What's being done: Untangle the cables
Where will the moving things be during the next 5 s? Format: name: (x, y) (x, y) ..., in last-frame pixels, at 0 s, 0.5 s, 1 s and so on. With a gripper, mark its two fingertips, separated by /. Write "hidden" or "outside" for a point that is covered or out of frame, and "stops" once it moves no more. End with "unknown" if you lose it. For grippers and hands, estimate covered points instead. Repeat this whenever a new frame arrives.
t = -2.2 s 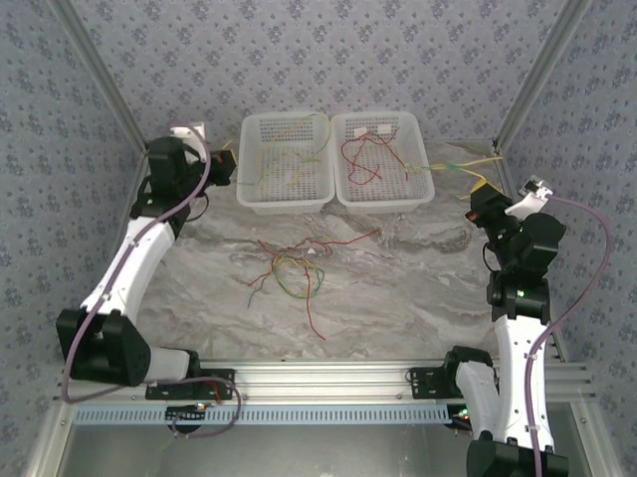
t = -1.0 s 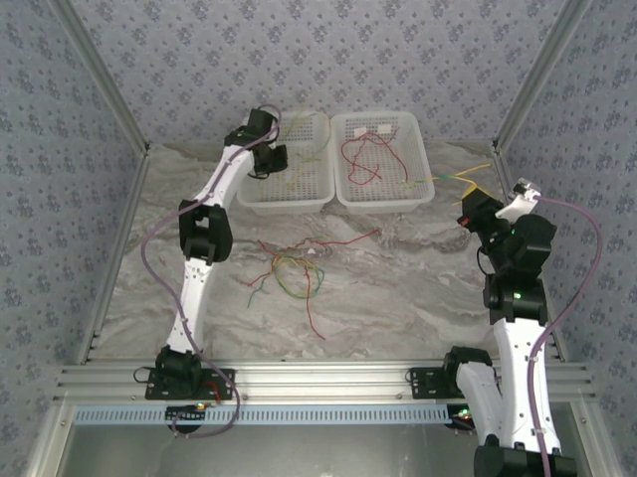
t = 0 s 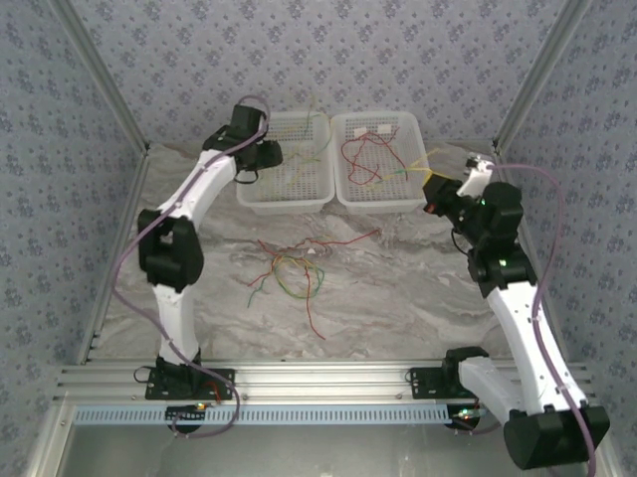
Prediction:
twisted yellow-green cable: (410, 171) (328, 149) (291, 166) (280, 175) stops
yellow cable: (286, 270) (286, 270) (286, 270) (286, 270) (286, 270) (286, 270) (286, 270) (286, 272) (292, 269) (302, 242) (313, 231)
red cable: (294, 284) (294, 284) (294, 284) (294, 284) (294, 284) (294, 284) (294, 284) (295, 287) (299, 282) (313, 259) (323, 249)
robot's left gripper: (260, 160)/(275, 156) (231, 207)/(249, 203) (218, 234)/(237, 228) (221, 238)/(240, 233) (231, 236)/(249, 232) (247, 218)/(261, 214) (244, 219)/(261, 216) (210, 240)/(232, 234) (205, 258)/(229, 251) (216, 242)/(242, 237) (265, 234)/(282, 241)
robot's right gripper: (428, 175)/(428, 175) (339, 136)/(339, 136) (300, 152)/(301, 152) (294, 160)/(304, 158) (292, 128)/(309, 125) (344, 226)/(352, 224) (311, 269)/(324, 264) (299, 275)/(312, 271) (305, 269)/(307, 269) (323, 240)/(325, 239) (353, 228)/(355, 228)

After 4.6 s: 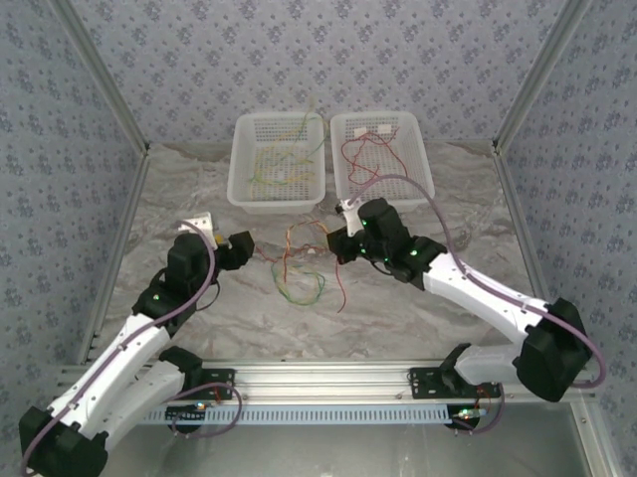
yellow cable: (304, 238) (315, 230) (326, 221) (326, 216) (320, 212) (321, 208) (300, 197) (289, 192) (290, 193) (295, 192) (293, 198)
red cable: (316, 255) (324, 249) (333, 242) (332, 235) (326, 227) (327, 219) (306, 210) (296, 205) (297, 204) (303, 202) (318, 204)
robot's left gripper: (221, 238)/(246, 233) (269, 234)/(286, 243) (298, 241)/(312, 254) (305, 243)/(306, 244) (295, 236)/(295, 236) (296, 230)/(297, 230) (293, 227)/(294, 227) (230, 213)/(231, 213) (263, 220)/(264, 220) (277, 221)/(277, 221) (252, 216)/(253, 216)
robot's right gripper: (328, 236)/(330, 236) (354, 228)/(356, 227) (357, 224)/(358, 223) (356, 223)/(358, 223) (345, 229)/(360, 228) (332, 255)/(350, 251) (339, 238)/(339, 238) (377, 215)/(381, 215) (304, 240)/(327, 226) (293, 223)/(314, 214) (309, 210)/(310, 210)

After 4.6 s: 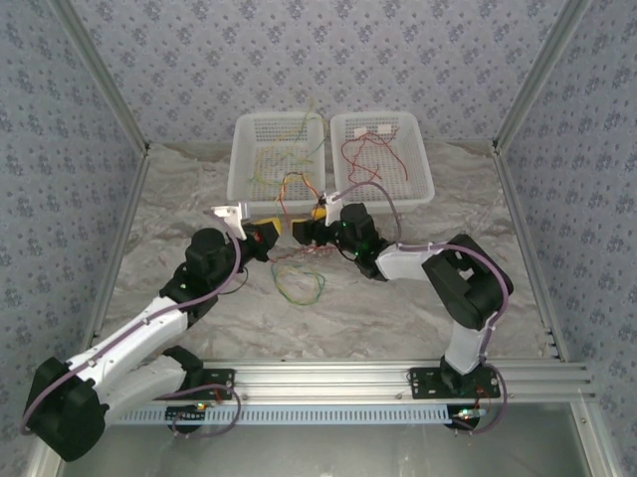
yellow cable: (297, 192) (291, 199) (286, 207) (277, 204) (260, 186) (244, 169) (278, 166) (285, 170) stops
red cable: (305, 202) (322, 205) (339, 208) (357, 203) (379, 186) (400, 169) (403, 169) (406, 171) (408, 164) (410, 153) (380, 152)
robot's left gripper: (277, 221)/(277, 221) (239, 215)/(240, 215) (224, 222)/(224, 222) (199, 213)/(200, 213) (201, 196)/(201, 196) (221, 151)/(221, 151) (250, 145)/(250, 145) (271, 173)/(272, 173) (261, 166)/(280, 170) (239, 148)/(264, 148) (235, 227)/(260, 229)
robot's right gripper: (293, 221)/(313, 213) (317, 207)/(318, 207) (372, 203)/(373, 203) (435, 197)/(436, 197) (442, 187)/(443, 188) (449, 184)/(450, 184) (451, 187)/(452, 187) (452, 188)/(453, 189) (453, 188)/(454, 189) (454, 159)/(455, 160) (410, 147)/(411, 147)

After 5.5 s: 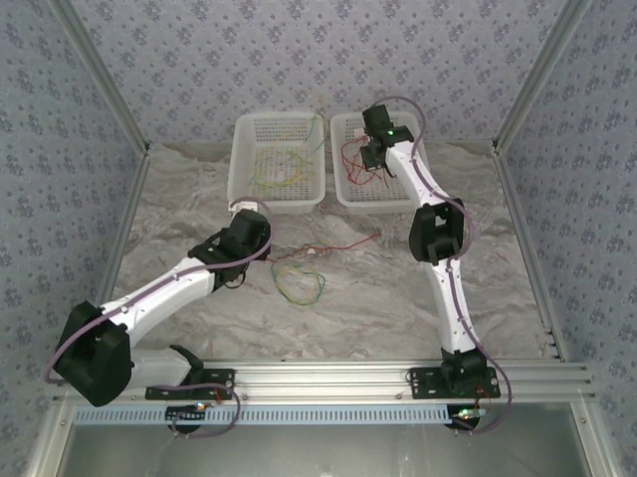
looped green and yellow cable: (299, 283) (299, 283) (299, 283) (299, 283) (299, 283) (299, 283) (300, 281) (298, 282) (295, 285) (285, 281) (270, 273)
robot's left gripper: (238, 234)/(261, 235) (240, 236)/(263, 237) (237, 234)/(260, 234) (237, 233)/(261, 233) (249, 239)/(275, 239) (266, 265)/(290, 267) (278, 278)/(279, 278) (269, 273)/(269, 273) (271, 276)/(271, 276) (259, 269)/(260, 269) (241, 262)/(241, 262)
robot's right gripper: (380, 159)/(381, 159) (378, 166)/(380, 166) (380, 148)/(399, 147) (386, 133)/(403, 132) (348, 211)/(362, 206) (328, 253)/(340, 246) (328, 246)/(341, 240) (330, 246)/(345, 235) (327, 268)/(340, 251) (336, 261)/(337, 261) (336, 265)/(336, 264)

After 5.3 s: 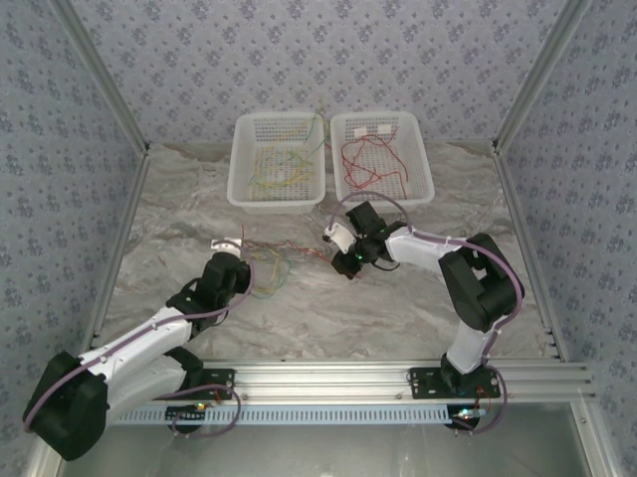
red cable: (300, 249) (313, 227) (339, 221) (322, 221) (323, 219) (318, 220) (318, 220) (323, 217) (306, 204) (300, 206) (311, 219)
looped green and yellow cable: (266, 271) (257, 246) (260, 244) (288, 252) (284, 247) (287, 244) (285, 247) (282, 240) (267, 235) (262, 238) (268, 247)
robot's left gripper: (238, 261)/(239, 262) (209, 252)/(210, 252) (208, 253)/(209, 252) (256, 256)/(261, 257) (248, 250)/(267, 259) (262, 229)/(283, 241) (282, 230)/(289, 233) (267, 219)/(267, 220) (222, 214)/(223, 214) (249, 216)/(250, 217) (258, 226)/(259, 226)
robot's right gripper: (335, 266)/(335, 265) (355, 237)/(355, 237) (384, 230)/(384, 230) (358, 237)/(358, 237) (354, 236)/(354, 236) (349, 234)/(350, 233) (350, 233)/(350, 233) (371, 225)/(371, 225) (408, 211)/(408, 211) (344, 238)/(364, 216) (334, 242)/(346, 219)

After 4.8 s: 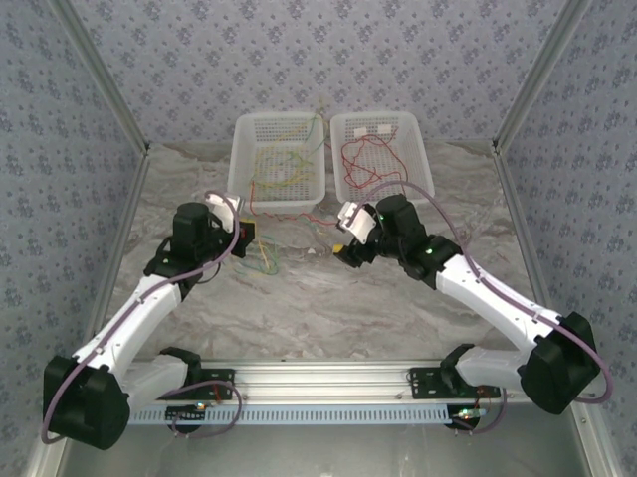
red cable: (308, 219) (317, 221) (343, 199) (369, 177) (394, 156) (396, 148) (396, 158) (387, 164) (371, 162) (363, 160) (361, 159)
looped green and yellow cable: (268, 247) (269, 247) (252, 235) (236, 222) (221, 210) (264, 148) (279, 152) (282, 170) stops
robot's left gripper: (254, 224)/(254, 224) (256, 224)/(257, 224) (232, 222)/(233, 222) (172, 228)/(172, 228) (191, 205)/(191, 204) (233, 123)/(234, 123) (269, 145)/(270, 145) (243, 148)/(263, 146) (217, 208)/(242, 203) (226, 249)/(250, 246) (232, 249)/(256, 246)
robot's right gripper: (337, 245)/(353, 218) (339, 228)/(340, 227) (363, 222)/(365, 221) (428, 206)/(430, 206) (413, 180)/(414, 180) (406, 170)/(408, 170) (400, 177)/(402, 177) (388, 175)/(390, 175) (380, 170)/(381, 170) (370, 166)/(371, 166) (362, 158)/(372, 159)

